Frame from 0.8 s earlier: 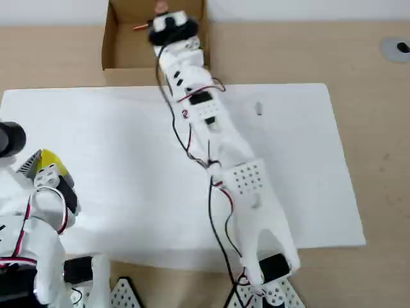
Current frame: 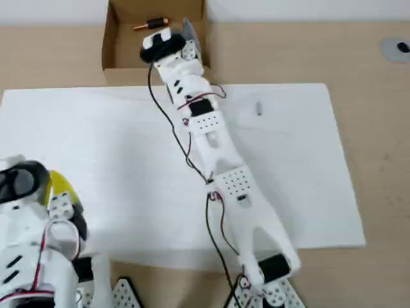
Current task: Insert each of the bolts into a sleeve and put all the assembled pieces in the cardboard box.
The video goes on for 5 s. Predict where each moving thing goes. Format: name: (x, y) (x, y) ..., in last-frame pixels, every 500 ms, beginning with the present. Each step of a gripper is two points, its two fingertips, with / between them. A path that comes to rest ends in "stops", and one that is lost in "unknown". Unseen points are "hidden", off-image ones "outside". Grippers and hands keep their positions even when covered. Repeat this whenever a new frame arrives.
left gripper: (52, 171)/(47, 171) (55, 182)/(50, 182) (65, 190)/(60, 191) (68, 185)/(62, 186) (69, 184)/(64, 186) (71, 194)/(66, 195) (73, 201)/(68, 203) stops
right gripper: (186, 18)/(166, 30) (176, 1)/(157, 9) outside outside (253, 102)/(243, 103) (255, 157)/(248, 158) (255, 182)/(248, 183) (253, 187)/(247, 188) stops

